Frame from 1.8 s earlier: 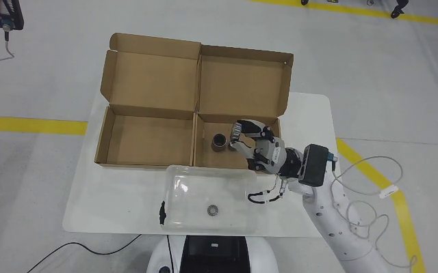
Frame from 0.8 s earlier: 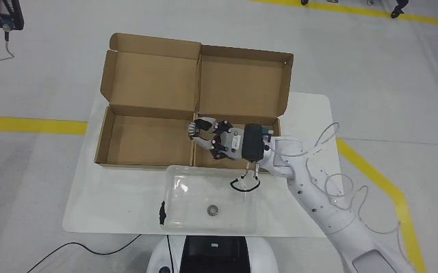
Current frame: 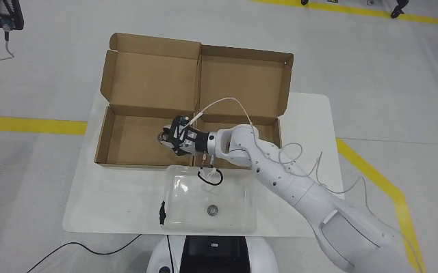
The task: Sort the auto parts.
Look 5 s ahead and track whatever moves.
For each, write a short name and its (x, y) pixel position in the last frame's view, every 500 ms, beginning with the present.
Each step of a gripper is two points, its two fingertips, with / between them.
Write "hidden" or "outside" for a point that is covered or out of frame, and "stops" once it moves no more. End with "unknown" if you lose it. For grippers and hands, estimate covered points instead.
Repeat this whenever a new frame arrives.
robot's right gripper: (161, 142)/(162, 139) (161, 151)/(162, 148) (162, 151)/(165, 140) (150, 144)/(156, 124) (147, 164)/(150, 140) (181, 197)/(182, 171) (202, 217)/(202, 188) (209, 225)/(208, 195) (211, 221)/(211, 196) (212, 214)/(213, 188) (209, 216)/(211, 190)

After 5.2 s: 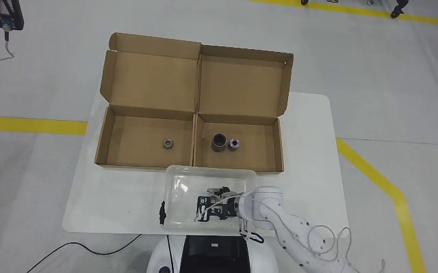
small metal roller bearing: hidden hidden hidden (189, 183) (179, 162) (190, 138) (209, 129) (213, 131) hidden hidden hidden
robot's right gripper: (210, 216)/(211, 191) (209, 209)/(210, 198) (203, 200)/(203, 196) (185, 191)/(185, 187) (173, 169)/(174, 164) (177, 143)/(178, 138) (213, 136)/(214, 131) (216, 141)/(217, 136) (186, 133)/(188, 129) (172, 134)/(173, 130) (164, 142)/(165, 139)

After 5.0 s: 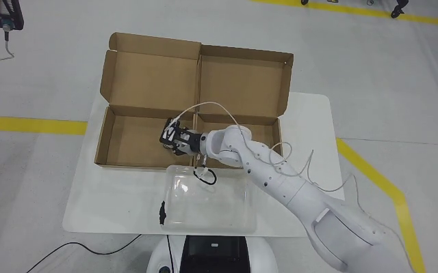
robot's right gripper: (164, 142)/(165, 139) (167, 144)/(168, 141) (161, 147)/(173, 122) (154, 149)/(166, 108) (184, 148)/(200, 105) (215, 150)/(237, 109) (247, 155)/(276, 119) (271, 160)/(308, 130) (286, 166)/(330, 141) (302, 166)/(350, 144) (302, 166)/(350, 144)

